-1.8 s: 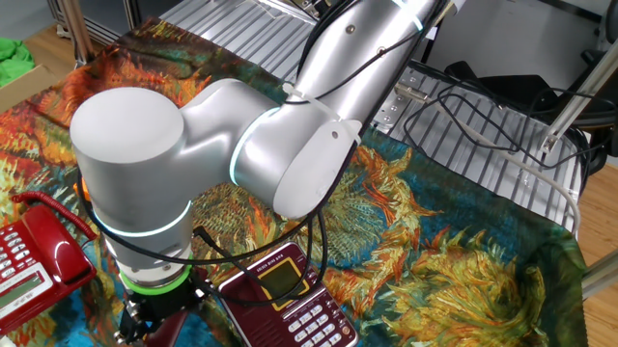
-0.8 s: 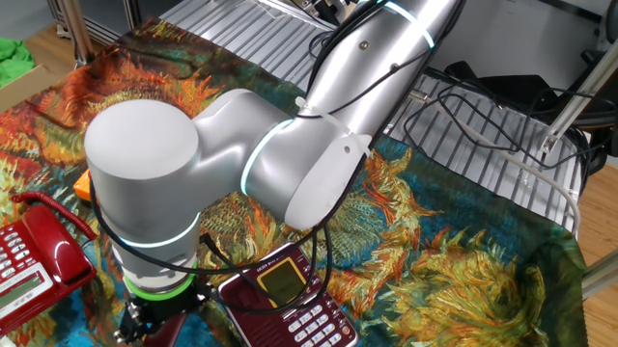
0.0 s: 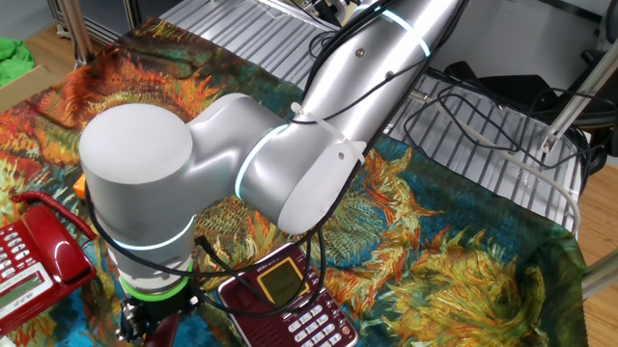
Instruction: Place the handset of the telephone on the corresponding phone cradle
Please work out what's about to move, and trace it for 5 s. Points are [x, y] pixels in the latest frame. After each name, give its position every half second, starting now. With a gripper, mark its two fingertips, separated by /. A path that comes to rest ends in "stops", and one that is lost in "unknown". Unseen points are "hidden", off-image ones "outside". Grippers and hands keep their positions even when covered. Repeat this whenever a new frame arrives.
black two-finger gripper: [141, 342]/[191, 314] [139, 343]/[188, 316] [139, 343]/[188, 317] [139, 344]/[188, 318] [141, 343]/[186, 319] [142, 342]/[183, 319] [146, 337]/[177, 319] [150, 338]/[178, 321] [144, 344]/[189, 316] [145, 345]/[196, 312] [148, 345]/[200, 309]

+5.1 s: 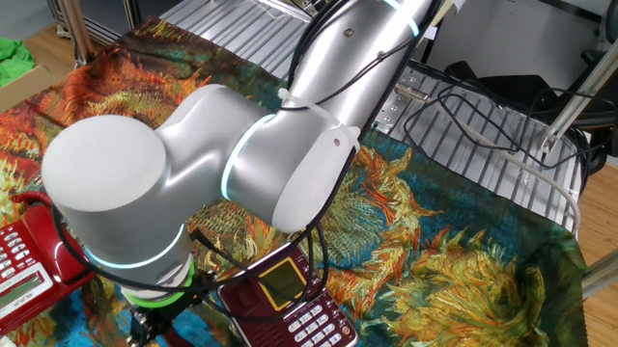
maroon telephone handset: [167, 329] [170, 329] [188, 324] [194, 319] [197, 317] [198, 317] [199, 315] [200, 314] [194, 317] [194, 324] [200, 333]
black two-finger gripper: [149, 345]/[201, 308] [155, 342]/[211, 296] [171, 332]/[221, 289] [172, 328]/[221, 288] [172, 327]/[219, 289] [174, 326]/[215, 295] [180, 323]/[211, 301] [185, 321]/[211, 303] [179, 324]/[206, 307] [179, 331]/[206, 314] [183, 339]/[211, 322]

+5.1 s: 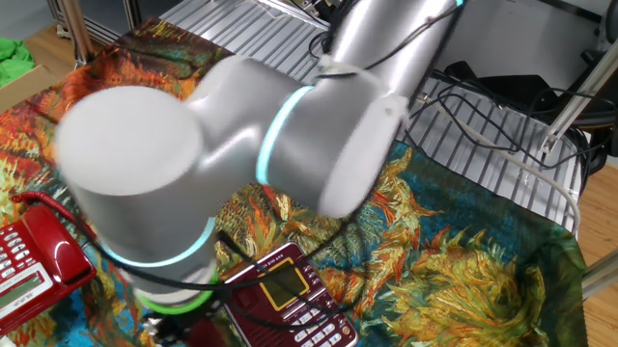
maroon telephone handset: [201, 334] [222, 336] [243, 337] [255, 337] [262, 335] [267, 333] [266, 331] stops
black two-finger gripper: [184, 341]/[212, 324] [205, 342]/[233, 325] [225, 343]/[253, 325] [238, 343]/[266, 325] [245, 342]/[272, 324] [250, 340]/[276, 323] [251, 338]/[276, 322] [250, 338]/[276, 322] [249, 339]/[277, 321] [246, 342]/[281, 319] [245, 342]/[282, 314]

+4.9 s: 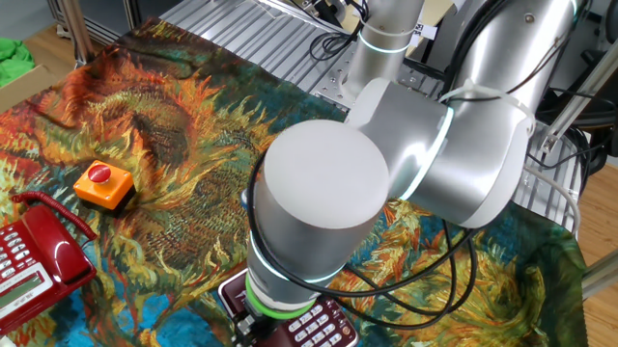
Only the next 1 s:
black two-finger gripper: [243, 344]/[284, 317] [253, 334]/[276, 303] [263, 325]/[268, 288]

